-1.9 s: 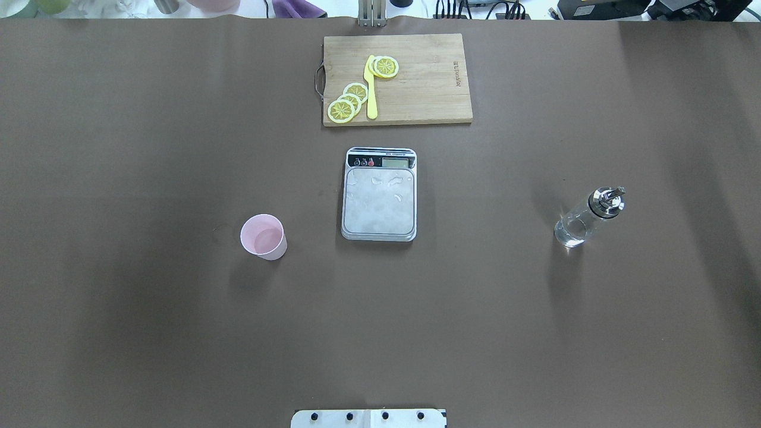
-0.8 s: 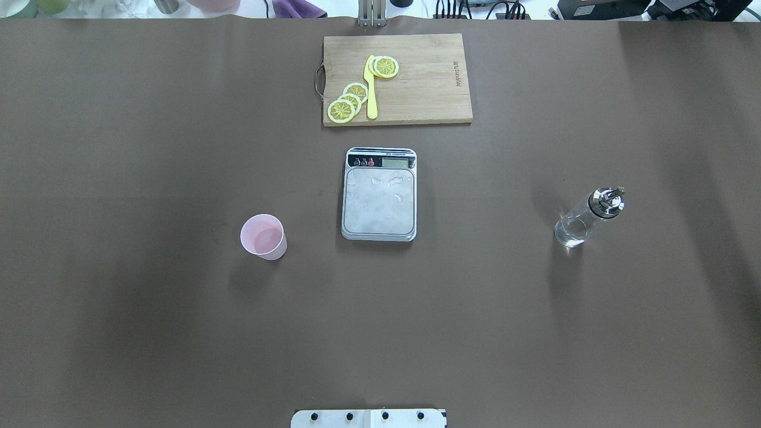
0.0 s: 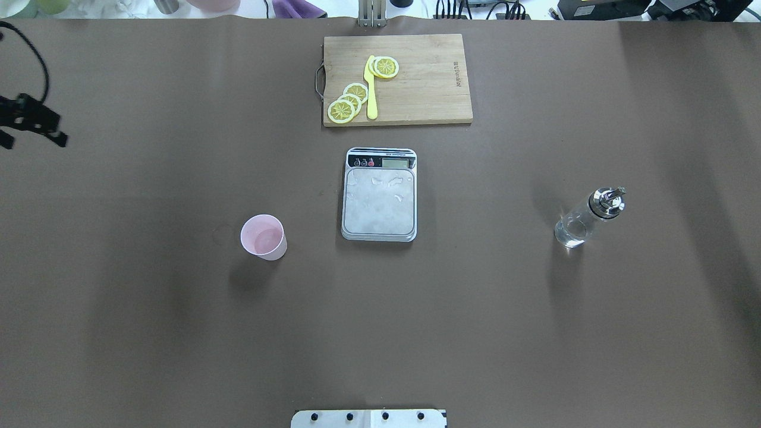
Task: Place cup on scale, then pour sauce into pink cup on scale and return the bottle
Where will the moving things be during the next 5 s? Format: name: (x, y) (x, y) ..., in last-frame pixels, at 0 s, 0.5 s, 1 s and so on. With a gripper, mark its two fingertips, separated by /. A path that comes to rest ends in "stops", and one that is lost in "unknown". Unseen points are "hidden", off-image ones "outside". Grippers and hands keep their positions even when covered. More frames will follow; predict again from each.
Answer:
pink cup: (264, 237) (264, 237) (264, 237) (266, 236) (275, 233) (287, 228) (331, 201) (366, 181) (382, 177) stops
robot's left gripper: (8, 142)/(58, 141) (162, 181)/(211, 174) (197, 218)/(244, 213) (213, 236)/(254, 232) (239, 240)/(251, 239) (264, 230)/(266, 230) (305, 204)/(306, 204) (351, 183)/(352, 183) (360, 183)/(361, 183) (345, 185)/(373, 178) (300, 168)/(346, 153)
robot's right gripper: outside outside outside outside outside (753, 190)/outside (701, 194)/(731, 176) (682, 210)/(705, 186) (665, 225)/(684, 197) (656, 233)/(671, 203) (629, 227)/(645, 195)

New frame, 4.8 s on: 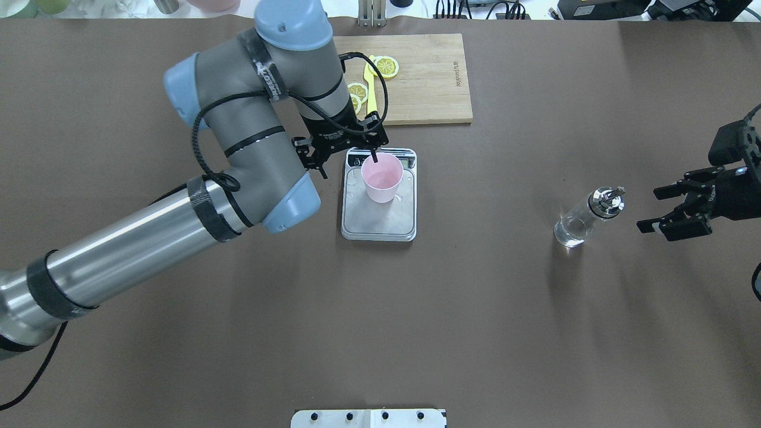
clear glass bottle with metal spout: (589, 218) (589, 218) (589, 218) (589, 218) (589, 218) (589, 218) (590, 217) (591, 216) (593, 211) (572, 194) hidden
robot's left gripper: (327, 175)/(370, 162) (257, 158)/(304, 142) (232, 147)/(281, 130) (222, 139)/(272, 121) (221, 139)/(270, 121) (220, 140)/(269, 122) (220, 140)/(270, 121) (220, 140)/(270, 121) (220, 140)/(270, 122) (219, 140)/(269, 122) (178, 115)/(230, 100)
robot's right gripper: (641, 227)/(656, 197) (618, 231)/(633, 197) (616, 230)/(632, 195) (601, 229)/(619, 195) (582, 230)/(603, 197) (575, 229)/(595, 197) (570, 228)/(589, 198) (566, 225)/(583, 197) (570, 220)/(584, 198) (554, 203)/(569, 181) (513, 186)/(536, 165)

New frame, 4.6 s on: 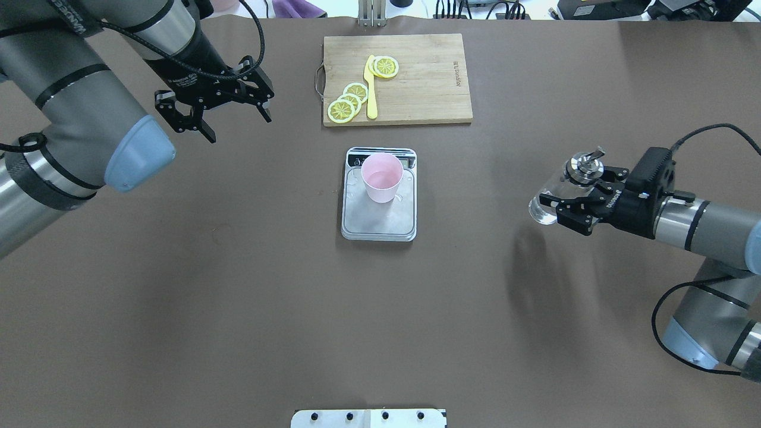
clear glass bottle with metal spout: (565, 189) hidden hidden hidden hidden hidden hidden (461, 158) (465, 155) (466, 150) (470, 149)
robot's left gripper: (215, 137)/(265, 119) (160, 105)/(213, 93) (99, 87)/(153, 82) (61, 89)/(115, 87) (50, 89)/(103, 89) (22, 86)/(76, 87) (15, 86)/(69, 87) stops
robot's right gripper: (542, 197)/(560, 176) (495, 188)/(520, 168) (453, 200)/(479, 177) (456, 208)/(481, 183) (444, 202)/(467, 176) (441, 190)/(462, 164) (454, 187)/(470, 157) (457, 180)/(469, 147) (468, 171)/(474, 136) (473, 167)/(476, 131) (470, 162)/(469, 127)

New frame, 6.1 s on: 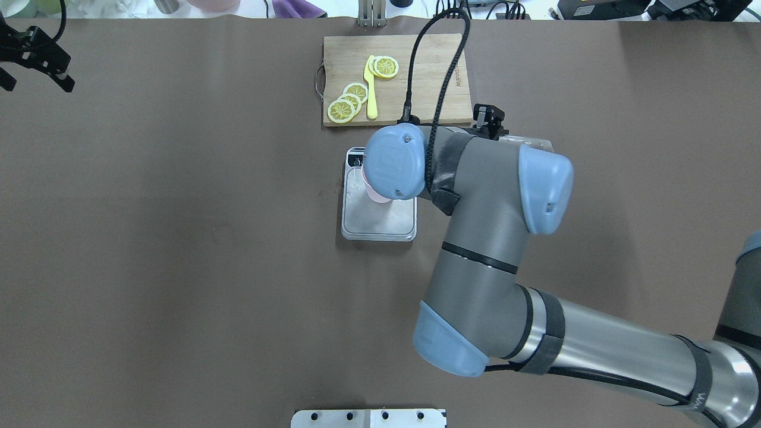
clear glass bottle with metal spout: (499, 155) (536, 147) (599, 131) (644, 125) (668, 131) (677, 143) (679, 155) (679, 167) (680, 177) (681, 185) (682, 191)
robot's right gripper: (496, 171)/(503, 135) (520, 169)/(539, 137) (579, 149)/(602, 122) (623, 139)/(641, 116) (643, 143)/(659, 122) (654, 154)/(669, 133) (654, 170)/(667, 149) (656, 180)/(669, 158) (657, 184)/(669, 163) (660, 197)/(676, 166) (689, 222)/(703, 189)

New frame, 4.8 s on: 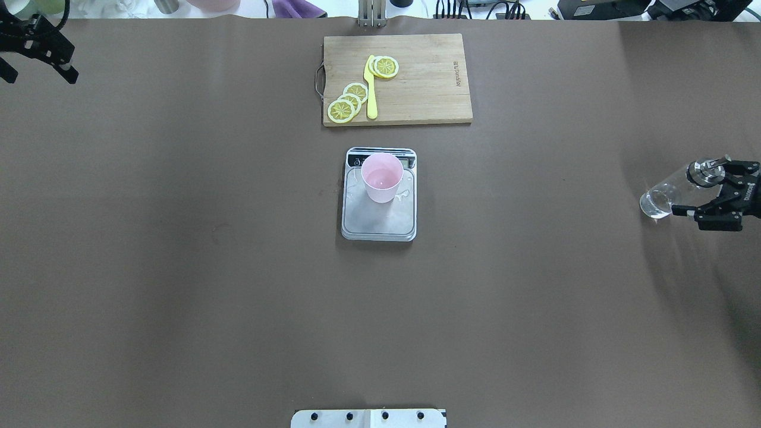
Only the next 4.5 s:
robot's left gripper: (17, 78)/(73, 79) (16, 78)/(72, 79) (14, 79)/(71, 80) (8, 78)/(66, 80) (2, 76)/(60, 81) outside outside outside outside outside
robot's right gripper: (671, 207)/(686, 176) (717, 231)/(732, 198) outside outside outside outside outside outside outside outside

